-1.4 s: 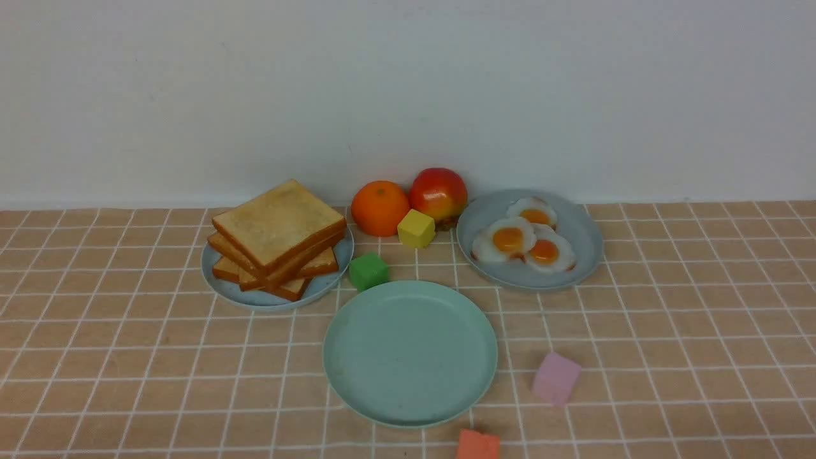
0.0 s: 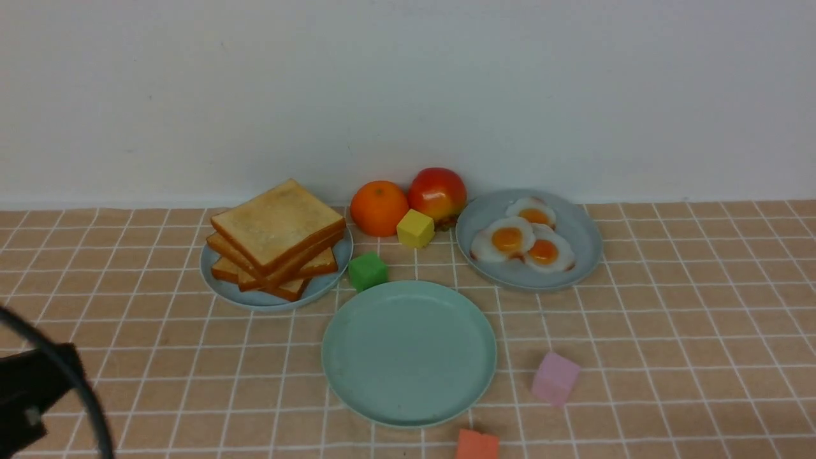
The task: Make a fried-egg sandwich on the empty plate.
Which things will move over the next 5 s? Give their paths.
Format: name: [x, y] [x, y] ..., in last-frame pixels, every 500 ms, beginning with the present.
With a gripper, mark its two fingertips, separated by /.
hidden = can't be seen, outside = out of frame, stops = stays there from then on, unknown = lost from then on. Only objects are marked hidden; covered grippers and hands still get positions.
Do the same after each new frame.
toast slice: [278, 228] [278, 228] [278, 228] [278, 228] [304, 214] [345, 231] [422, 346] [418, 349] stops
robot's left gripper: [55, 362]/[55, 362] [226, 316]/[226, 316] [259, 230]/[265, 233] [261, 234]/[289, 258] [272, 248]/[280, 255] [358, 276]/[360, 279] [407, 380]/[409, 384] [391, 350]/[416, 390] [359, 238]/[359, 238] [136, 277]/[136, 277] [146, 273]/[146, 273]
robot's right gripper: outside outside outside outside outside outside outside outside [718, 329]/[726, 327] [573, 262]/[596, 265] [522, 214]/[549, 222]

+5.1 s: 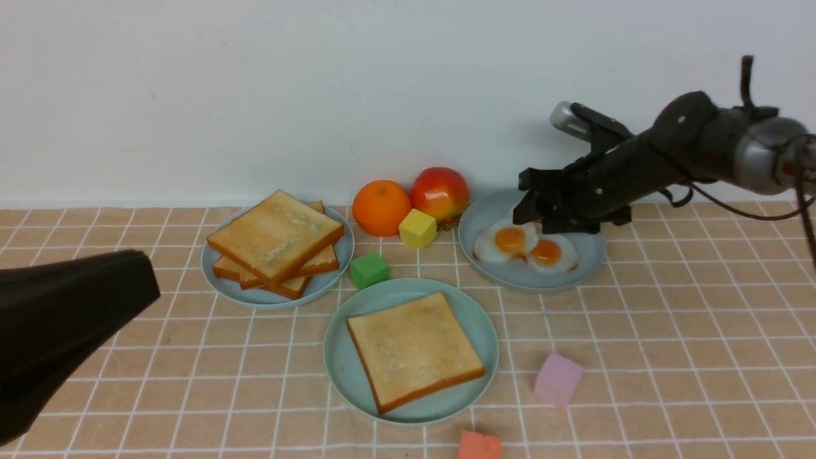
fried egg: [506, 240] [503, 240] [500, 240] [501, 237] [503, 241] [446, 323] [414, 334] [413, 345] stops
robot's left gripper: [147, 273]/[147, 274] [147, 273]/[147, 273] [147, 273]/[147, 273] [147, 273]/[147, 273] [147, 282]/[148, 282] [131, 334]/[132, 335] [128, 334]/[131, 336] [193, 381]/[196, 382] [293, 257]/[293, 257] [277, 239]/[299, 255] [278, 252]/[296, 269]
robot's right gripper: [516, 217]/[543, 225] [512, 223]/[538, 231] [516, 227]/[533, 232] [520, 229]/[525, 231] [546, 182]/[551, 183] [455, 294]/[460, 294] [428, 303]/[437, 305] [505, 283]/[541, 289] [760, 228]/[762, 228] outside outside

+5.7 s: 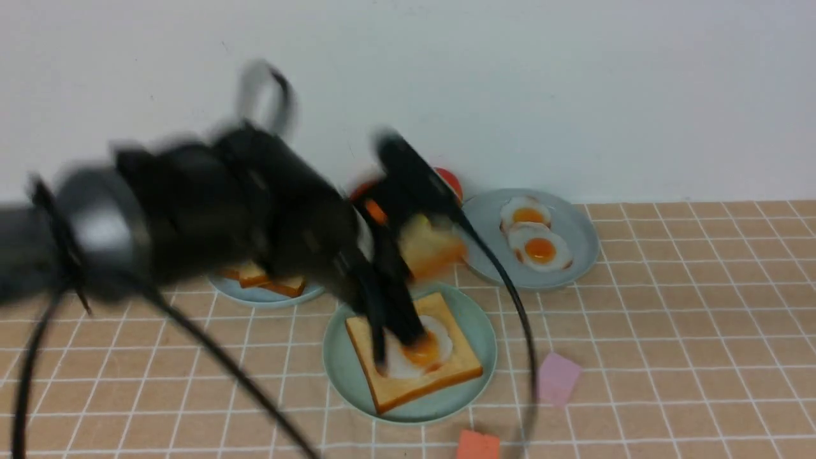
toast slice: [403, 251] [417, 323] stops
robot's left gripper: [378, 273]/[386, 283] [410, 341]/[414, 351] [408, 355]/[413, 366] [406, 345]/[423, 379] [408, 313]/[429, 338] [214, 331]/[214, 331] [143, 455]/[144, 455] outside outside stops

